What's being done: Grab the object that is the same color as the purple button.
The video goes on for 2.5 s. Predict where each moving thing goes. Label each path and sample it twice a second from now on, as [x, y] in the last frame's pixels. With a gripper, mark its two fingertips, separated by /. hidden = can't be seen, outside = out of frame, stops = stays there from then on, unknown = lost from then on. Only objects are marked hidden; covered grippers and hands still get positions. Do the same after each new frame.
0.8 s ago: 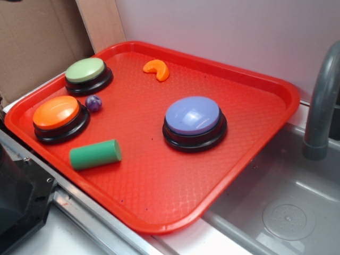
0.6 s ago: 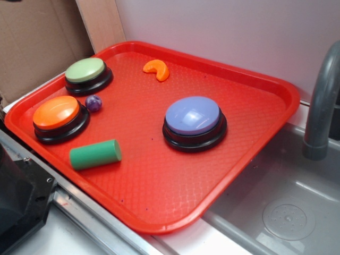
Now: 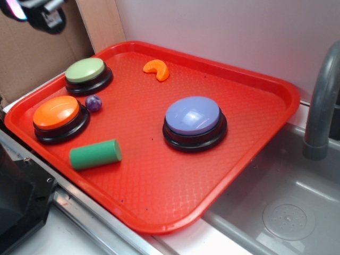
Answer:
robot's right gripper: [28, 20]/[56, 28] [67, 54]/[97, 62] [76, 77]/[104, 85] [82, 86]/[107, 98] [86, 100]/[110, 112] [85, 106]/[102, 113]

